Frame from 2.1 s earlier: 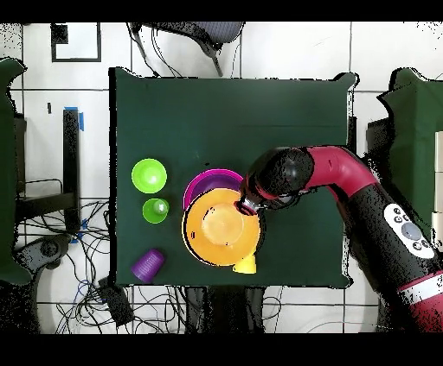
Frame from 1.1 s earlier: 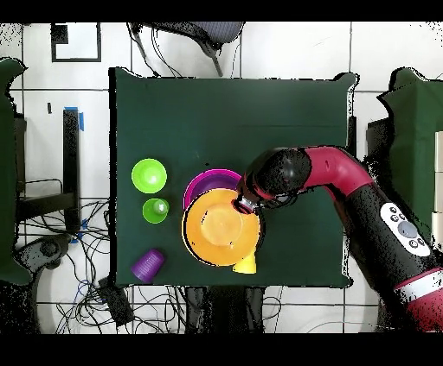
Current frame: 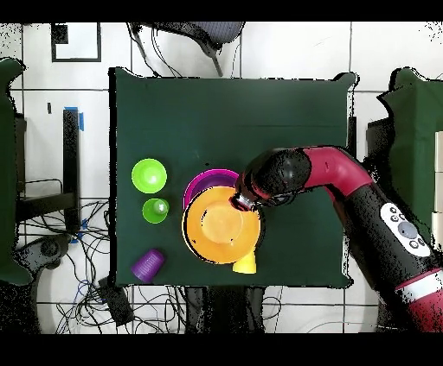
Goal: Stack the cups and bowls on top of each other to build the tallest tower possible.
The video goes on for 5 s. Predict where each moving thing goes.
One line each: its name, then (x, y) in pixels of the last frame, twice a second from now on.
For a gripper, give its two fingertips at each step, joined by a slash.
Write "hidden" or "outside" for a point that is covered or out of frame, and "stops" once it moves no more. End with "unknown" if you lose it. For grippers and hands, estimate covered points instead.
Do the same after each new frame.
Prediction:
gripper: (236, 199)/(236, 199) (236, 199)/(236, 199) (236, 199)/(236, 199) (236, 199)/(236, 199) (235, 198)/(235, 198) (231, 201)/(238, 189) (230, 197)/(237, 185) (230, 197)/(237, 185) (230, 196)/(237, 185) (228, 197)/(235, 186) (225, 197)/(232, 186)

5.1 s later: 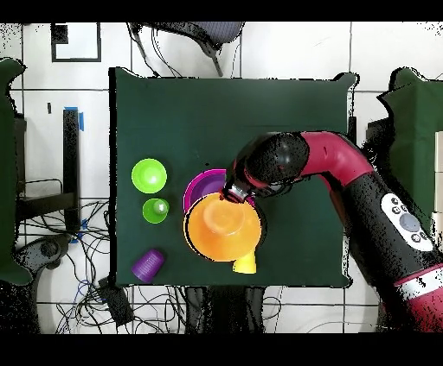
gripper: (225, 197)/(232, 185) (225, 196)/(232, 184) (226, 194)/(233, 182) (227, 197)/(234, 185) (227, 193)/(234, 181) (217, 180)/(225, 168) (212, 137)/(222, 125) (215, 105)/(227, 94) (213, 108)/(224, 96) (214, 111)/(226, 100) (221, 119)/(231, 107)

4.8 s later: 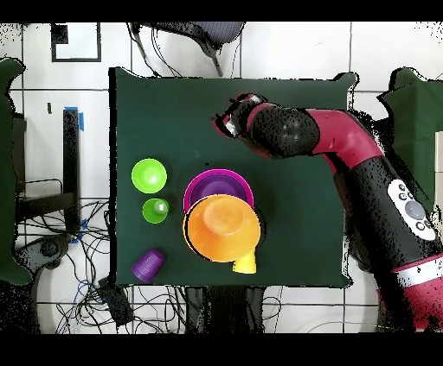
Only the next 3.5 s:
gripper: (219, 115)/(230, 104) (222, 124)/(232, 112) (224, 127)/(234, 116) (232, 131)/(242, 120) (237, 134)/(247, 124) (241, 136)/(252, 125) (236, 134)/(246, 123) (228, 132)/(238, 122)

